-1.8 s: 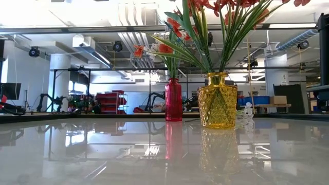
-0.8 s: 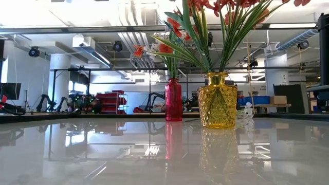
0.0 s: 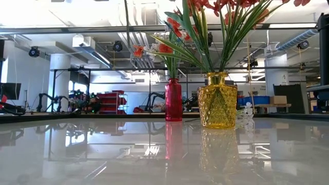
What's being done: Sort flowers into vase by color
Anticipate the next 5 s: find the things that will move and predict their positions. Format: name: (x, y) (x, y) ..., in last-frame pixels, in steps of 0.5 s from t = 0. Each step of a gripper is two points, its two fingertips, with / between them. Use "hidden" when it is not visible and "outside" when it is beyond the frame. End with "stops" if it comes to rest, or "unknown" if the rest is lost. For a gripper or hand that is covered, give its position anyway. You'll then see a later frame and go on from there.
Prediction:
red flower stem with broad green leaves: (127, 22) (130, 24) (131, 25) (132, 25) (147, 23) (182, 16) (196, 16) (206, 18) (204, 24) (202, 29) (200, 32)
robot's left gripper: outside outside outside outside outside outside outside (145, 11)/(136, 0) (143, 6)/outside (143, 6)/outside (142, 8)/outside

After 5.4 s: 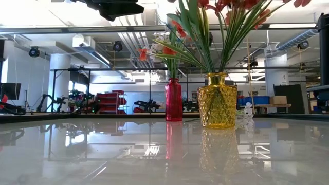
white flower bunch: (232, 113) (232, 113) (232, 113) (232, 113) (232, 113) (232, 113) (233, 113) (234, 113) (228, 95) (221, 73) (213, 51)
red ribbed glass vase: (173, 100) (173, 100) (173, 100) (173, 100) (173, 100) (173, 100) (173, 100) (173, 100) (170, 101) (166, 101) (161, 102)
robot's left gripper: (142, 9)/outside (142, 2)/outside outside (131, 16)/(130, 13) (124, 19)/(123, 14) (116, 17)/(117, 13) (116, 16)/(117, 12) (116, 16)/(118, 12) (116, 16)/(118, 12) (118, 13)/(120, 7) (122, 7)/outside
robot's right gripper: outside outside (215, 0)/(221, 5) (219, 49)/(223, 52) (214, 76)/(213, 79) (221, 94)/(219, 96) (220, 104)/(215, 105) (225, 116)/(219, 116) (223, 119)/(220, 119) (226, 100)/(225, 100) (221, 54)/(221, 54)

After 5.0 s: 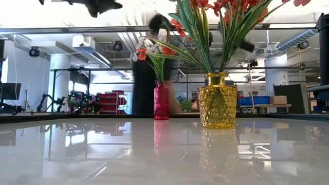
white flower bunch: (213, 51) (206, 10) (172, 2) (157, 6) (155, 9) (156, 8) hidden hidden (140, 2) (145, 4) (141, 4)
robot's left gripper: (122, 7)/outside outside outside (169, 2)/outside (168, 1)/(168, 0) outside outside outside outside outside outside
robot's right gripper: (221, 54)/(221, 54) (210, 12)/(210, 11) outside outside outside outside outside outside outside outside outside

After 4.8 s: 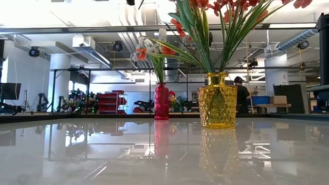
robot's left gripper: outside outside (133, 23)/(131, 18) (130, 60)/(132, 58) (145, 80)/(151, 78) (149, 89)/(160, 87) (150, 92)/(161, 91) (153, 97)/(165, 95) (158, 95)/(171, 94) (160, 95)/(170, 93) (161, 95)/(168, 94)
robot's right gripper: outside outside (186, 18)/(186, 18) (185, 24)/(185, 24) (182, 33)/(182, 33) stops

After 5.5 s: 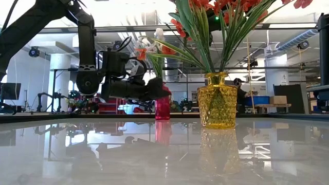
white flower bunch: hidden hidden hidden hidden (181, 31) (179, 29) (174, 30) (172, 32) (170, 36) (168, 40) (167, 43)
robot's right gripper: (180, 33)/(181, 33) (177, 28)/(177, 28) (178, 28)/(178, 29) (177, 28)/(177, 28) (174, 32)/(174, 32) (174, 32)/(174, 32) (170, 36)/(170, 37) (169, 35)/(169, 36) (167, 40)/(167, 40) (165, 45)/(165, 45) (163, 51)/(163, 51)

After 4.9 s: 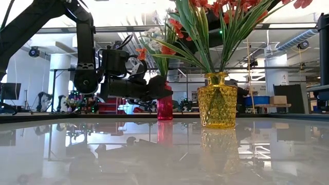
white flower bunch: (167, 43) (167, 43) (167, 42) (168, 41) (167, 43) (165, 50) (165, 53) (165, 55) stops
robot's right gripper: (163, 51)/(163, 51) (163, 51)/(163, 52) (163, 52)/(164, 54) (167, 40)/(168, 43) (167, 43)/(167, 43) (164, 54)/(164, 54) (164, 56)/(164, 57) (164, 57)/(164, 57) (165, 59)/(165, 59) (165, 58)/(167, 60) (168, 53)/(170, 57)

